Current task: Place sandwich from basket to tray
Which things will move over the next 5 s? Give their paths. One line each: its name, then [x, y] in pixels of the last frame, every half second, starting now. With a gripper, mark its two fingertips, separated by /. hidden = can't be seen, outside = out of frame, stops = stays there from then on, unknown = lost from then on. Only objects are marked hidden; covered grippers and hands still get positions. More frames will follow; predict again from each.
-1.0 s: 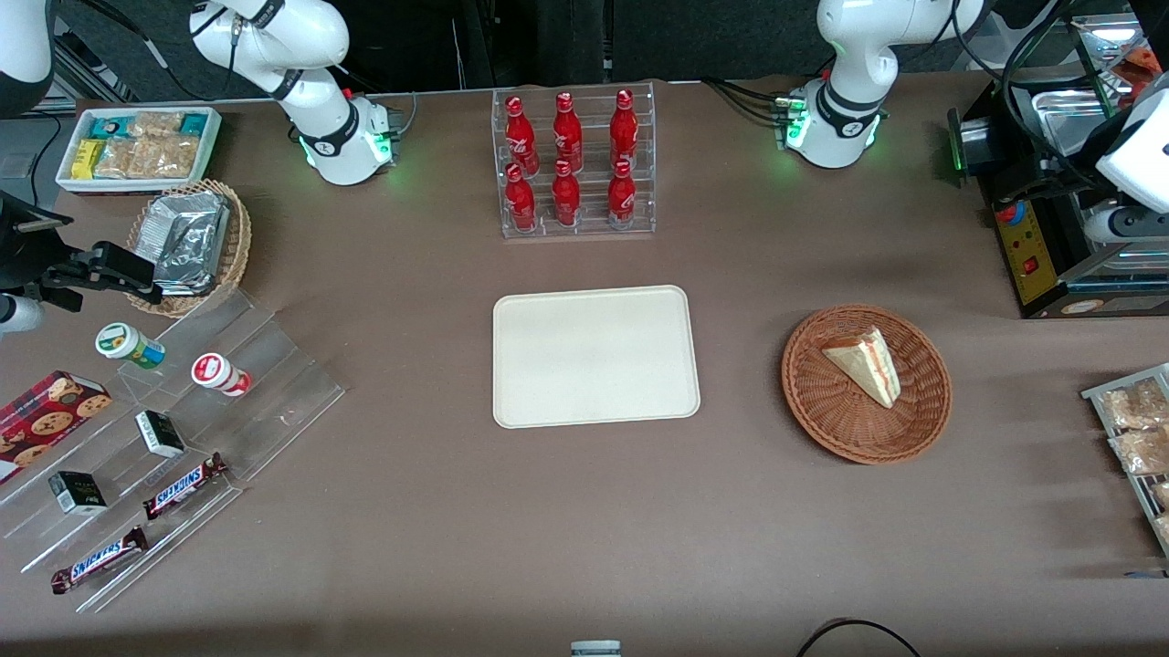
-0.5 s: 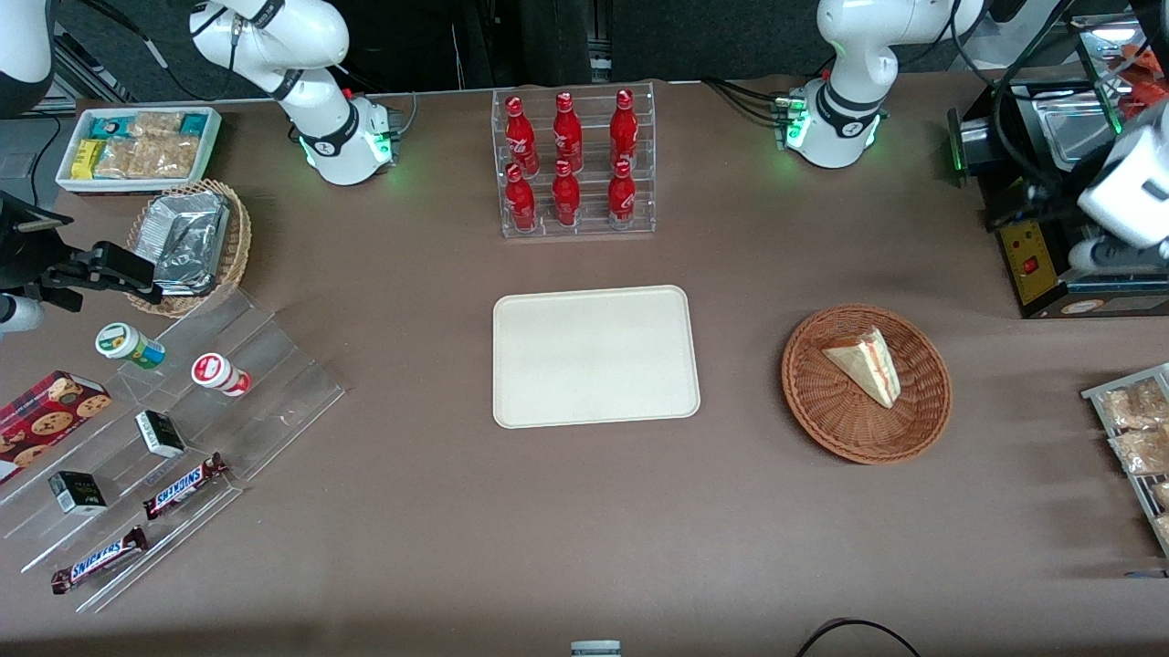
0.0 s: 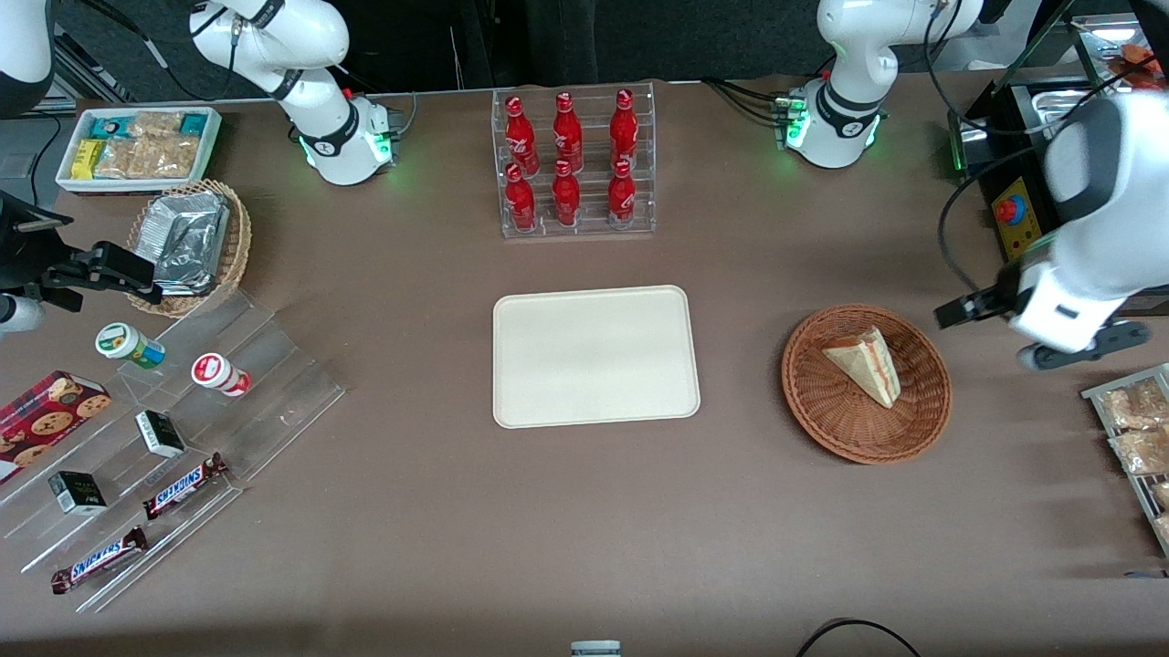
triangular sandwich: [868, 365] [868, 365] [868, 369] [868, 369] [868, 370] [868, 372] [884, 357] [845, 343] [757, 345] [663, 350] [606, 356]
gripper: [941, 323]/[1000, 305] [893, 347]/[934, 317] [871, 351]/[908, 322] [849, 358]/[884, 329] [847, 367]/[880, 338] [857, 360]/[868, 349] [877, 339]/[884, 334] [839, 311]/[848, 307] [716, 311]/[725, 309] [624, 319]/[632, 319] [603, 331]/[610, 331]

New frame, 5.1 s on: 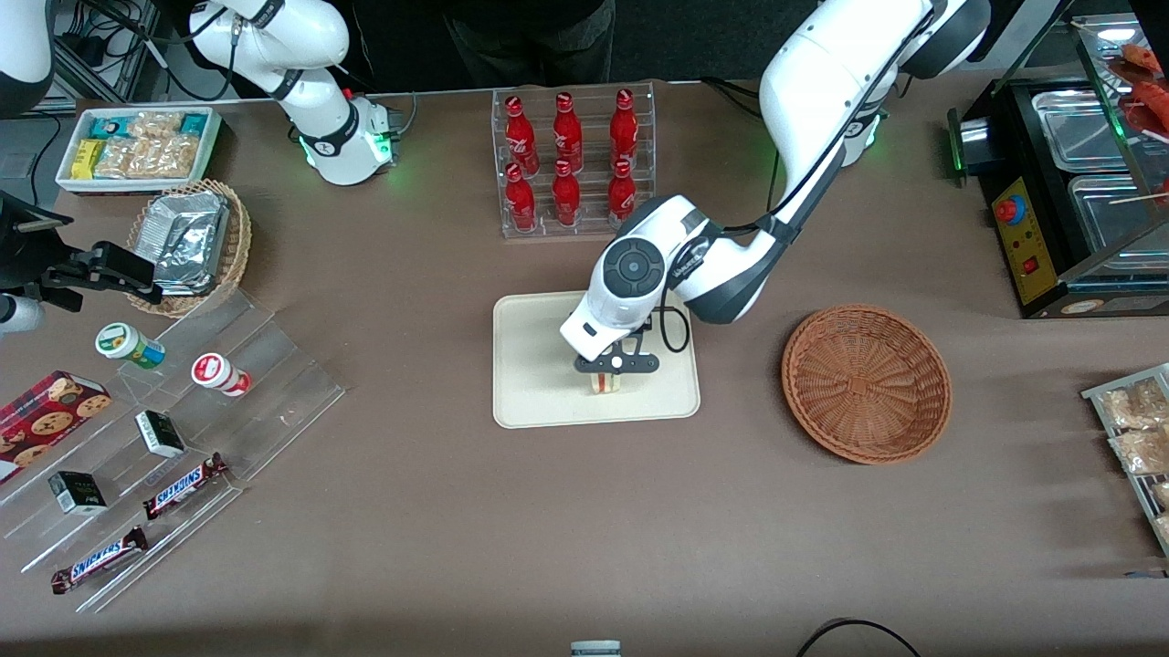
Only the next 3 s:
gripper: [602, 334]/[609, 334] [599, 343]/[607, 343] [593, 345]/[610, 344] [578, 345]/[627, 343] [644, 336]/[701, 322] [777, 305]/[843, 286] [872, 287]/[945, 273]

